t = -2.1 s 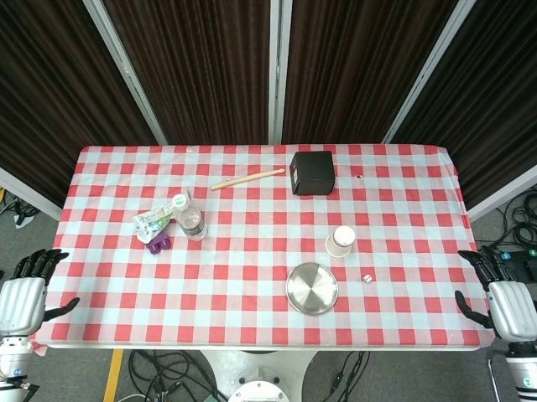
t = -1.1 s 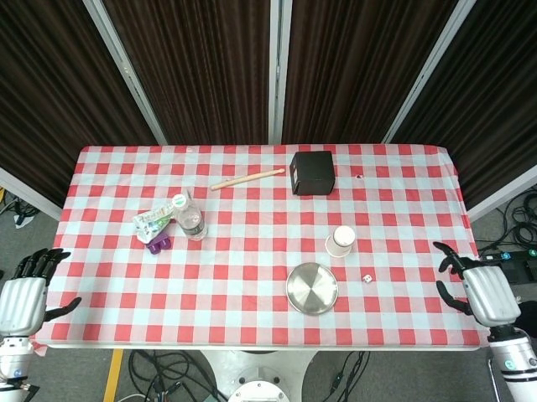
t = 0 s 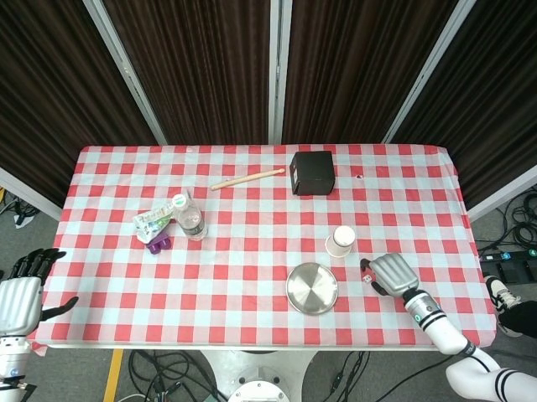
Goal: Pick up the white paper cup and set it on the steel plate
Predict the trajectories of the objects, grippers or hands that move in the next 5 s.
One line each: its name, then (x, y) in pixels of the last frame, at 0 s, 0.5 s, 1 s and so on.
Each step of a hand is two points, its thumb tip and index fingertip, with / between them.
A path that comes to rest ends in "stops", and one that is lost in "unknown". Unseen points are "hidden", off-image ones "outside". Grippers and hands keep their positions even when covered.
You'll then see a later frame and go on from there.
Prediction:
white paper cup: (341, 241) (341, 241) (341, 241) (341, 241) (341, 241) (341, 241) (341, 241) (336, 244) (323, 262) (308, 288) (306, 288)
small white die: (368, 279) (365, 277) (336, 282) (314, 290) (310, 292) (310, 292) (310, 292) (310, 292) (310, 292) hidden hidden
right robot hand: (373, 283)/(363, 270) (367, 281)/(362, 272) (339, 286)/(333, 278) (320, 290)/(311, 276) (336, 274)/(319, 237) (363, 252)/(356, 215) (350, 249)/(343, 224) (345, 250)/(338, 228) (335, 269)/(323, 246) (321, 293)/(306, 272) (319, 293)/(303, 272)

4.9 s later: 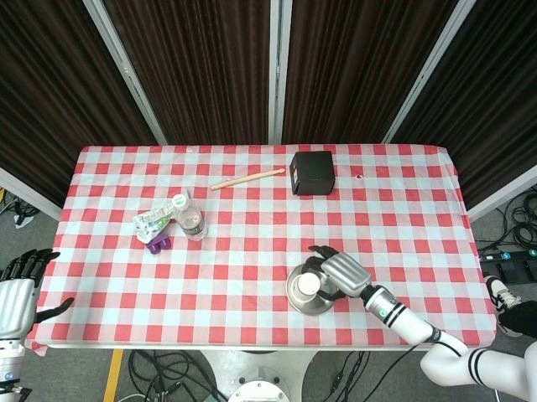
white paper cup: (305, 287) (308, 292) (312, 285) (311, 287) (309, 288) (310, 288) (310, 291) (310, 291) (311, 289) (312, 283) (316, 275)
right robot hand: (319, 291)/(302, 271) (321, 297)/(305, 276) (324, 289)/(308, 269) (323, 291)/(307, 271) (322, 291)/(306, 271) (322, 292)/(306, 272) (323, 294)/(306, 275) (322, 294)/(306, 275) (324, 293)/(307, 273) (325, 287)/(309, 267) (329, 279)/(314, 259)

